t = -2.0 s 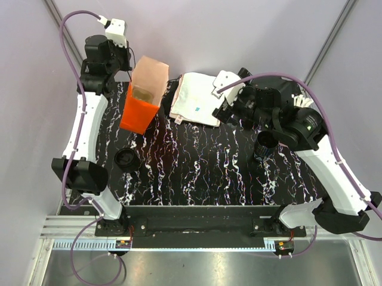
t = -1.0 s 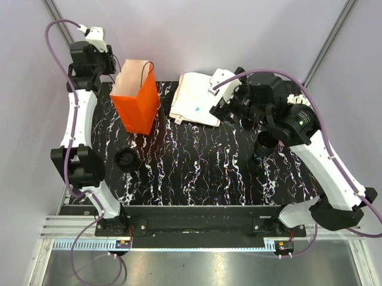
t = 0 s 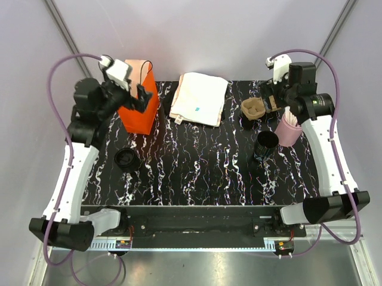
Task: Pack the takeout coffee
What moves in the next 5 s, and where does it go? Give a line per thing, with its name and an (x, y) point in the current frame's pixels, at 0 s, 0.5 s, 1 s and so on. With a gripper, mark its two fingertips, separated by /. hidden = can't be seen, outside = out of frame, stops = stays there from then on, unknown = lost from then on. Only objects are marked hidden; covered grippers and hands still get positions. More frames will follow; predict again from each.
black coffee cup: (265, 145) (265, 145) (265, 145) (265, 145) (264, 145) (264, 146) (264, 147) (266, 145) (269, 144) (274, 142) (278, 140)
stack of black cups: (264, 147) (264, 147) (264, 147) (264, 147) (264, 147) (264, 147) (263, 149) (265, 147) (268, 145) (272, 144) (276, 142)
robot's left gripper: (131, 80)/(152, 92) (157, 116)/(172, 130) (158, 124)/(173, 138) stops
robot's right gripper: (267, 101)/(289, 91) (269, 125)/(286, 119) (273, 132)/(282, 130) (272, 139)/(279, 137) (274, 139)/(279, 138) (276, 140)/(279, 140) (278, 140)/(278, 140) (278, 138)/(278, 138) (282, 136)/(282, 136) (288, 136)/(288, 136) (291, 133)/(291, 133)

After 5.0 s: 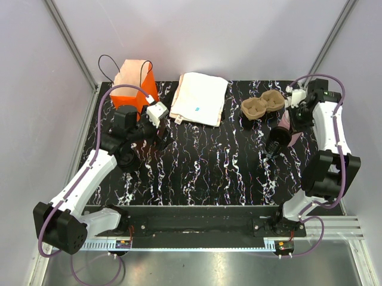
black coffee cup: (278, 141) (279, 132) (282, 124) (275, 116) (249, 119) (221, 123) (209, 127) (206, 132) stops
robot's left gripper: (160, 125)/(174, 139) (160, 125)/(174, 139) (160, 125)/(174, 139) (160, 125)/(174, 139) (160, 125)/(174, 139) (160, 125)/(174, 139) (160, 125)/(174, 139) (160, 125)/(174, 139) (160, 125)/(174, 139) (160, 125)/(174, 139) (152, 123)/(167, 139)
robot's right gripper: (291, 134)/(291, 134) (293, 126)/(293, 126) (295, 117)/(295, 117) (288, 110)/(288, 110) (249, 116)/(249, 116) (227, 117)/(227, 117) (217, 120)/(217, 120) (214, 125)/(214, 125) (214, 125)/(214, 125) (210, 126)/(218, 123) (215, 126)/(229, 117)

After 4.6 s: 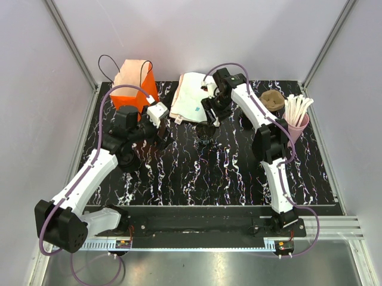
black cup lid: (125, 157) (125, 157) (125, 157) (125, 157) (125, 157) (125, 157) (125, 157) (126, 154) (129, 144) (159, 142) (182, 140)
robot's left gripper: (160, 125)/(174, 139) (150, 124)/(164, 139) (129, 136)/(142, 153) (126, 151)/(136, 167) (125, 155)/(133, 167) (127, 158)/(131, 164) (128, 161)/(129, 162) (129, 159)/(130, 160) (134, 148)/(135, 149) (161, 150)/(162, 151) (181, 149)/(181, 150)
robot's right gripper: (209, 126)/(219, 122) (217, 127)/(232, 118) (223, 140)/(237, 129) (224, 141)/(237, 129) (224, 141)/(237, 129) (224, 141)/(237, 129) (224, 141)/(237, 129) (224, 141)/(237, 129) (224, 139)/(235, 124) (218, 142)/(223, 118) (205, 152)/(205, 128)

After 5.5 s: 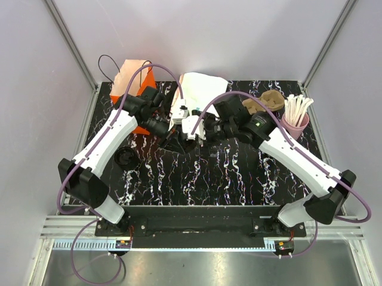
black cup lid: (188, 145) hidden hidden hidden hidden (192, 145) (195, 142) (199, 137) (201, 135) stops
robot's left gripper: (186, 152)/(185, 153) (186, 152)/(186, 154) (186, 152)/(186, 153) (187, 144)/(183, 159) (184, 136)/(181, 156) (188, 139)/(189, 159) (192, 131)/(194, 151) (197, 138)/(198, 151) (199, 142)/(199, 146) (200, 143)/(200, 147) (201, 145)/(201, 148)
robot's right gripper: (196, 152)/(194, 128) (192, 157)/(189, 136) (190, 154)/(189, 146) (190, 155)/(189, 151) (195, 155)/(195, 151) (198, 151)/(198, 148) (199, 150)/(199, 148) (200, 149)/(199, 147) (201, 148)/(200, 146) (201, 147)/(201, 145) (202, 145)/(203, 137)

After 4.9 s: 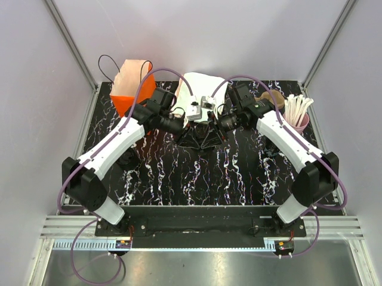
robot's left gripper: (200, 143)/(200, 147) (204, 143)/(204, 146) (205, 134)/(206, 135) (205, 134)/(206, 134) (206, 134)/(207, 135) (206, 133)/(207, 134) (206, 134)/(207, 134) (198, 128)/(202, 131) (186, 126)/(193, 134) (173, 125)/(183, 139) (170, 124)/(181, 139)
robot's right gripper: (202, 146)/(202, 142) (211, 140)/(215, 123) (218, 155)/(218, 139) (214, 154)/(213, 145) (210, 151)/(210, 142) (209, 147)/(209, 141) (207, 144)/(207, 144) (210, 147)/(210, 147) (217, 122)/(217, 122) (211, 124)/(211, 124) (208, 129)/(208, 129)

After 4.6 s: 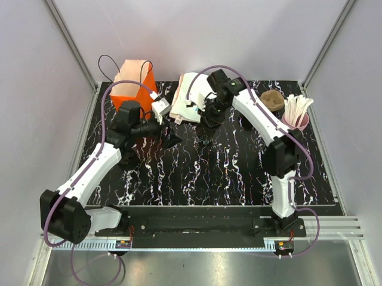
robot's left gripper: (172, 125)/(183, 139) (170, 124)/(181, 139) (170, 124)/(181, 139) (170, 124)/(181, 139) (169, 124)/(181, 139) (169, 124)/(181, 139) (169, 124)/(181, 139) (174, 122)/(187, 134) (183, 110)/(197, 116) (185, 114)/(199, 119) (188, 116)/(202, 121)
robot's right gripper: (210, 125)/(210, 125) (208, 130)/(208, 130) (205, 133)/(205, 133) (205, 132)/(205, 132) (204, 133)/(204, 133) (204, 135)/(204, 131) (203, 135)/(204, 127) (210, 119)/(220, 108) (212, 113)/(224, 109) (208, 120)/(219, 120) (207, 123)/(217, 124)

